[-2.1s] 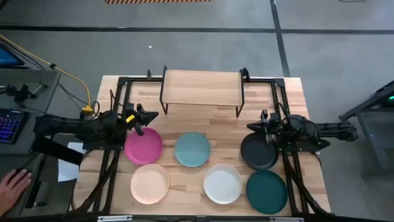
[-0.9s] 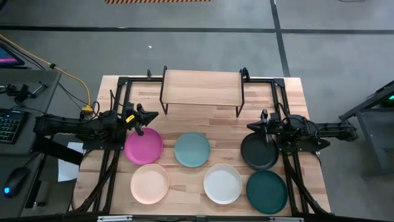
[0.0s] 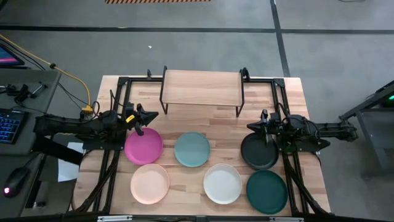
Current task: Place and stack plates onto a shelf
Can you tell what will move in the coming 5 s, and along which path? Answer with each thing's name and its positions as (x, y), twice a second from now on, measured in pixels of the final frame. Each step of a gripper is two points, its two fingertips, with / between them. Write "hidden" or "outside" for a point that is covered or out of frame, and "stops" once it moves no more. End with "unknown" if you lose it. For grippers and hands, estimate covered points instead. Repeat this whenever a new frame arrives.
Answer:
robot's right gripper: (247, 126)/(247, 126) (247, 126)/(247, 126) (247, 126)/(247, 126) (247, 126)/(247, 126) (247, 126)/(247, 126) (247, 126)/(247, 126) (247, 126)/(247, 126) (247, 126)/(247, 126) (247, 126)/(247, 126) (256, 112)/(256, 112) (258, 104)/(257, 104)

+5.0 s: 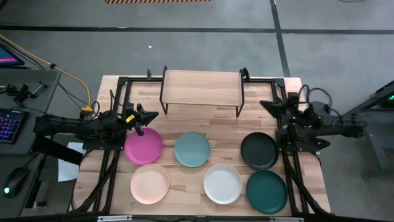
black plate: (259, 150) (259, 150) (259, 150) (259, 150) (259, 150) (259, 150) (234, 143) (211, 112) (218, 91) (221, 90) (222, 89)
robot's right gripper: (258, 104)/(257, 104) (254, 136)/(258, 131) (249, 142)/(255, 139) (241, 156)/(249, 155) (239, 156)/(246, 155) (244, 154)/(244, 154) (231, 154)/(231, 154) (222, 126)/(222, 126) (222, 108)/(222, 108) (225, 105)/(225, 105) (226, 104)/(226, 104)

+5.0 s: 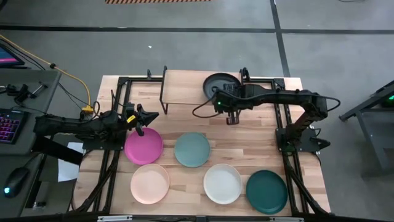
robot's left gripper: (159, 114)/(159, 114) (159, 114)/(159, 114) (159, 114)/(159, 114) (159, 114)/(159, 114) (159, 114)/(159, 114) (159, 114)/(159, 114) (159, 114)/(159, 114) (159, 114)/(159, 114) (158, 112)/(158, 112) (150, 103)/(150, 103) (161, 110)/(159, 116)
robot's right gripper: (226, 104)/(226, 104) (224, 102)/(224, 102) (225, 103)/(225, 102) (225, 105)/(225, 100) (239, 115)/(240, 109) (237, 129)/(239, 125) (230, 127)/(231, 122) (230, 122)/(229, 118) (230, 120)/(229, 116) stops

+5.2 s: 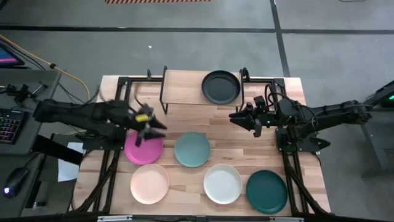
magenta plate: (143, 146) (143, 146) (143, 146) (145, 144) (151, 145) (186, 105) (210, 90) (223, 86) stops
robot's left gripper: (167, 130)/(166, 137) (154, 153)/(159, 159) (156, 152)/(162, 157) (158, 152)/(159, 154) (152, 157)/(152, 158) (177, 123)/(177, 123) (208, 99)/(208, 99) (214, 101)/(214, 101) (217, 97)/(216, 100) (205, 91)/(206, 99) (178, 105)/(179, 112)
robot's right gripper: (230, 120)/(229, 117) (230, 123)/(229, 120) (230, 125)/(230, 122) (230, 126)/(230, 122) (230, 125)/(230, 122) (232, 117)/(231, 113) (240, 100)/(240, 94) (236, 101)/(236, 96) (235, 102)/(235, 96) (235, 103)/(235, 97) (232, 108)/(232, 102)

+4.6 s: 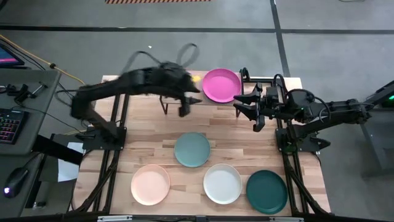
light blue plate: (192, 149) (192, 149) (192, 149) (192, 149) (192, 149) (192, 149) (194, 149) (189, 126) (182, 95) (182, 87) (182, 88)
robot's left gripper: (199, 93)/(201, 101) (175, 108)/(175, 115) (169, 106)/(168, 112) (169, 106)/(169, 112) (169, 105)/(169, 112) (169, 105)/(169, 112) (166, 101)/(166, 107) (156, 93)/(155, 100) stops
robot's right gripper: (234, 104)/(234, 98) (232, 108)/(232, 102) (218, 115)/(219, 111) (204, 141)/(208, 139) (207, 146)/(211, 144) (208, 145)/(211, 144) (208, 143)/(209, 143) (207, 119)/(207, 119) (199, 86)/(199, 86) (198, 81)/(198, 81) (199, 80)/(200, 80)

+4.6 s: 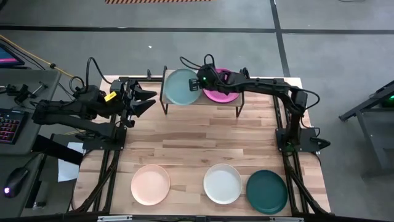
peach plate: (151, 184) (151, 184) (151, 184) (151, 184) (151, 184) (151, 184) (151, 184) (151, 184) (151, 184) (151, 184) (162, 158)
robot's left gripper: (157, 93)/(156, 100) (157, 93)/(156, 100) (157, 93)/(156, 100) (162, 96)/(162, 102) (164, 97)/(164, 103) (164, 97)/(164, 103) (166, 101)/(167, 107) (167, 143)/(166, 149) (157, 163)/(155, 169) (155, 163)/(153, 169) (159, 149)/(159, 149)
robot's right gripper: (199, 81)/(199, 81) (199, 80)/(201, 79) (201, 80)/(207, 77) (213, 105)/(216, 99) (216, 124)/(218, 118) (216, 122)/(217, 116) (220, 119)/(221, 112) (223, 120)/(224, 113) stops

